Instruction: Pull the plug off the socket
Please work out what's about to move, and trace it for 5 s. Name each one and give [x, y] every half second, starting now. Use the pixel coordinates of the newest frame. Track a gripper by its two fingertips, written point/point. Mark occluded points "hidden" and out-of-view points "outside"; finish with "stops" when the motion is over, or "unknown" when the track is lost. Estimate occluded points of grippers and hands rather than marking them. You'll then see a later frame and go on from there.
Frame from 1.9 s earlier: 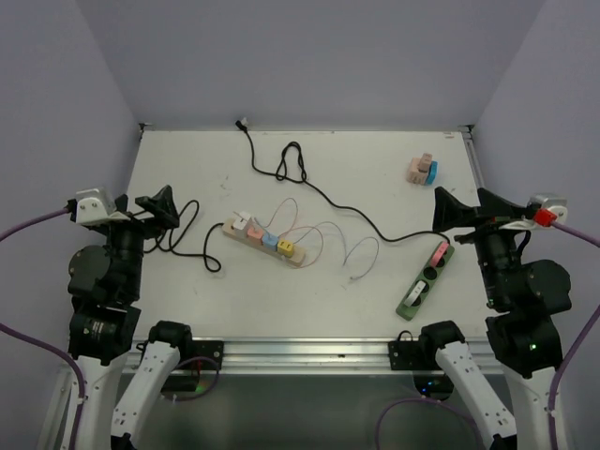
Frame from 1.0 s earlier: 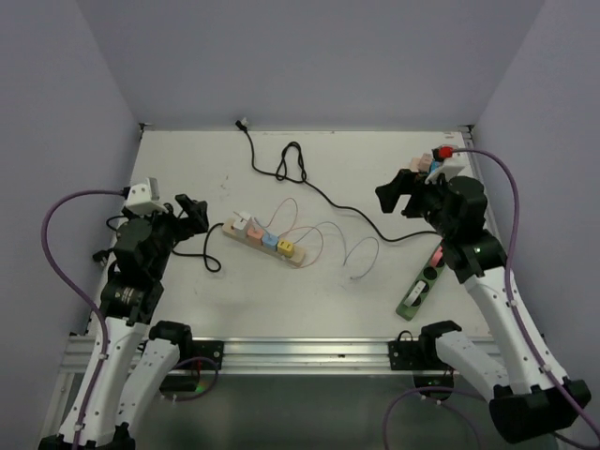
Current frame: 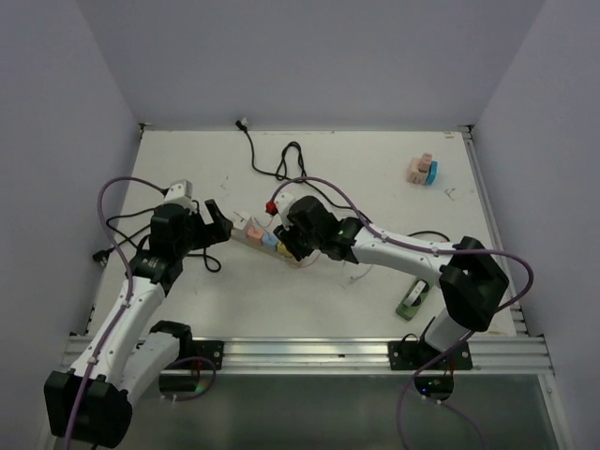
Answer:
beige power strip with red sockets: [264, 243] [264, 243] [264, 243] [265, 242] [267, 241] [267, 241] [269, 240] [270, 238] [272, 237] stops
salmon pink plug: [255, 234] [255, 234] [256, 234] [258, 231] [259, 229] [260, 228] [260, 226] [260, 224] [260, 225] [261, 226] [265, 223]
white plug: [242, 223] [242, 223] [242, 223] [244, 222] [245, 219] [247, 216] [248, 214] [250, 212] [251, 213] [252, 213] [256, 210]
robot's left gripper: [202, 230]/[231, 223] [228, 241]/[255, 234] [244, 249]/[269, 242] [250, 248]/[271, 240] [253, 245]/[268, 238] [254, 245]/[269, 238] [260, 243]/[270, 238] [268, 241]/[273, 237] [269, 243]/[273, 240] [271, 244]/[275, 240] [275, 241]/[278, 237]
robot's right gripper: [288, 248]/[296, 239] [281, 247]/[289, 237] [285, 251]/[293, 240] [285, 251]/[291, 243] [283, 251]/[289, 244] [280, 252]/[287, 246] [279, 253]/[285, 248] [280, 251]/[287, 246] [281, 251]/[288, 245] [282, 251]/[289, 245] [285, 247]/[292, 241]

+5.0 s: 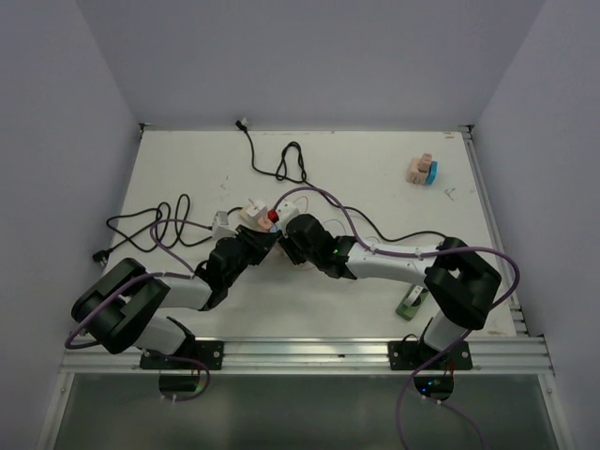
yellow plug: hidden hidden hidden [281, 179] [339, 182] [367, 195] [377, 207] hidden [378, 207] stops
light blue plug: [277, 232] [281, 229] [284, 229] [288, 230] [289, 231] [288, 231] [288, 233] [283, 247] [284, 247] [284, 247] hidden
salmon pink plug: [265, 223] [271, 221] [275, 219] [277, 218] [277, 218] [276, 219] [275, 221] [273, 234] stops
white plug: [256, 210] [263, 208] [267, 206] [269, 205] [268, 205] [267, 206] [266, 208] [266, 219] stops
robot's left gripper: [275, 240]/[278, 237] [281, 238]/[285, 235] [286, 237]/[289, 234] [286, 237]/[289, 234] [282, 241]/[288, 235] [280, 243]/[288, 235] [275, 247]/[287, 236] [264, 261]/[283, 249] [255, 259]/[275, 248] [253, 253]/[271, 242] [258, 248]/[276, 237]
robot's right gripper: [285, 247]/[292, 241] [290, 245]/[297, 239] [294, 244]/[300, 238] [270, 199]/[278, 194] [337, 183]/[346, 182] [383, 185]/[389, 189] [373, 195]/[393, 210] [324, 196]/[349, 193] [294, 224]/[316, 212] [283, 246]/[302, 233] [283, 254]/[300, 242]

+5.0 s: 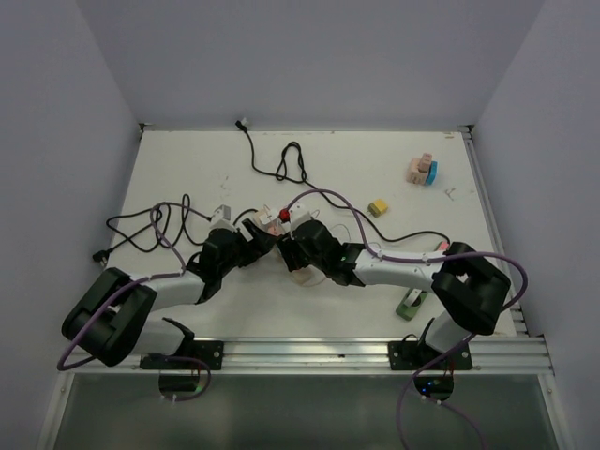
beige power strip with red sockets: [283, 246] [283, 246] [283, 246] [283, 246] [283, 246] [284, 245] [287, 242] [291, 239] [295, 236] stops
salmon pink plug: [276, 233] [276, 232] [276, 232] [276, 232] [276, 232] [275, 231] [277, 228] [280, 224] hidden [291, 220] hidden
white plug: [269, 219] [268, 219] [268, 219] [268, 219] [268, 219] [266, 220] [270, 217] [273, 213] [278, 209] [283, 202] [283, 202]
robot's left gripper: [258, 248]/[276, 237] [262, 244]/[279, 235] [262, 242]/[277, 233] [264, 240]/[277, 233] [269, 240]/[278, 234] [271, 241]/[277, 236] [275, 238]/[282, 232] [278, 233]/[285, 227] [279, 228]/[287, 222] stops
robot's right gripper: [283, 254]/[300, 242] [280, 252]/[294, 242] [281, 250]/[288, 245] [282, 250]/[289, 245] [282, 250]/[289, 245] [284, 249]/[290, 244] [286, 246]/[293, 240] [288, 240]/[295, 235] [290, 235]/[297, 230] [293, 228]/[301, 224] [293, 230]/[301, 225]

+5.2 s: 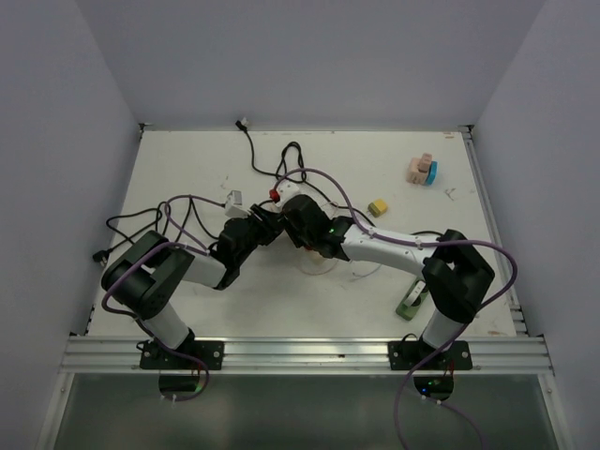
beige power strip with red sockets: [297, 232] [298, 230] [298, 228] [300, 231] [299, 233] [297, 239] [297, 239] [297, 239] [295, 241] [284, 251] [282, 255]
light blue plug: hidden hidden hidden hidden [313, 177] [384, 179] [381, 214] [387, 218] [387, 218] hidden [387, 218]
salmon pink plug: hidden hidden hidden [294, 219] [293, 222] [292, 228] [292, 228] hidden hidden hidden [274, 244]
white plug: [283, 202] [284, 201] hidden [286, 204] [287, 207] [286, 212] [286, 212] hidden hidden hidden [272, 228]
robot's left gripper: [282, 224]/[289, 218] [282, 223]/[289, 218] [284, 220]/[291, 215] [283, 229]/[290, 223] [276, 232]/[288, 223] [261, 245]/[283, 235] [261, 239]/[287, 232] [273, 232]/[300, 227] [285, 231]/[293, 229] [270, 242]/[278, 240] [270, 245]/[276, 242]
robot's right gripper: [293, 231]/[300, 225] [295, 228]/[303, 224] [293, 226]/[300, 220] [289, 201]/[298, 198] [309, 169]/[318, 167] [382, 172]/[391, 174] [378, 195]/[402, 205] [375, 184]/[402, 191] [338, 205]/[362, 202] [309, 233]/[328, 231] [288, 253]/[306, 251]

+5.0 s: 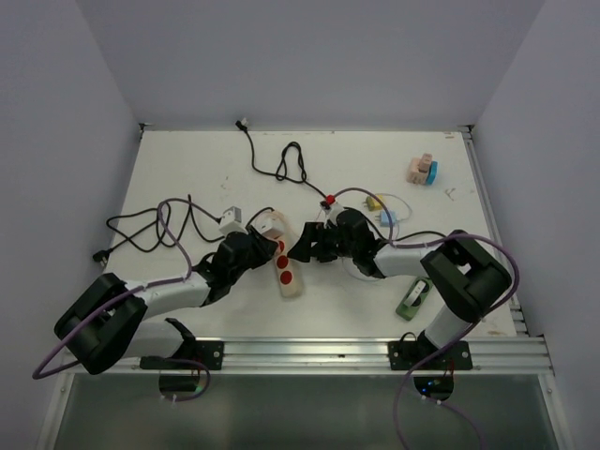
beige power strip with red sockets: [282, 255] [281, 256] [281, 255] [285, 257] [288, 257] [298, 251] [325, 234] [315, 239] [308, 245] stops
salmon pink plug: [274, 244] [272, 245] [272, 247] [277, 251] [279, 253] [286, 247] [309, 230] [300, 236] [295, 239] stops
white plug: [272, 228] [269, 230] [266, 232] [269, 235] [271, 235] [278, 230] [305, 214] [295, 220] [290, 223] stops
robot's left gripper: [270, 245]/[276, 243] [268, 248]/[274, 245] [262, 248]/[275, 242] [266, 250]/[277, 244] [272, 253]/[279, 248] [270, 253]/[276, 248] [270, 253]/[270, 253] [278, 259]/[295, 246] [286, 245]/[299, 235] [294, 242]/[297, 240] [292, 244]/[296, 240]
robot's right gripper: [288, 254]/[306, 252] [280, 258]/[291, 257] [284, 256]/[290, 255] [285, 256]/[292, 254] [290, 256]/[297, 254] [293, 252]/[301, 250] [322, 233]/[331, 232] [308, 241]/[316, 240] [304, 245]/[312, 244] [304, 245]/[312, 244] [295, 254]/[311, 252]

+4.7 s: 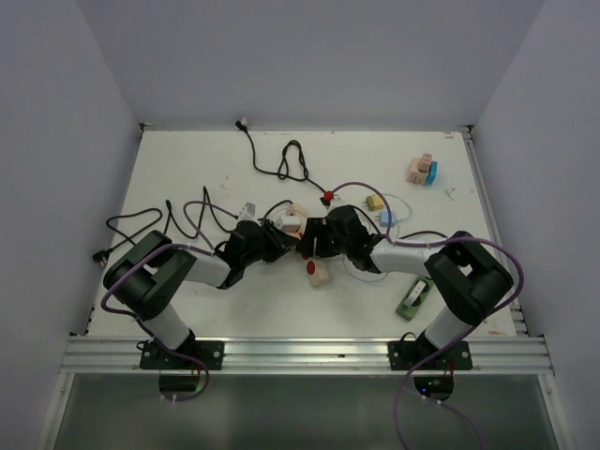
beige power strip with red sockets: [306, 247] [304, 249] [299, 249] [304, 241] [328, 229] [324, 239] [319, 250] [319, 255] stops
salmon pink plug: [293, 240] [291, 243] [285, 243] [274, 239] [270, 234] [276, 253] [282, 268] [286, 268] stops
white plug: [289, 224] [285, 226] [279, 226] [284, 221] [308, 210] [300, 224] [292, 237] [291, 242] [290, 244] [290, 244] [284, 242]
robot's left gripper: [293, 244]/[297, 240] [291, 245]/[295, 241] [282, 248]/[286, 244] [275, 246]/[279, 241] [268, 234]/[272, 230] [276, 256]/[282, 253] [268, 263]/[289, 260] [266, 238]/[291, 246] [272, 241]/[296, 251] [284, 250]/[292, 254] [277, 247]/[286, 252]
robot's right gripper: [297, 248]/[313, 246] [299, 256]/[307, 255] [294, 256]/[303, 255] [290, 251]/[299, 250] [331, 234]/[340, 234] [316, 250]/[324, 247] [315, 257]/[323, 254] [317, 265]/[325, 261] [315, 264]/[323, 259] [315, 263]/[322, 258] [312, 259]/[321, 254]

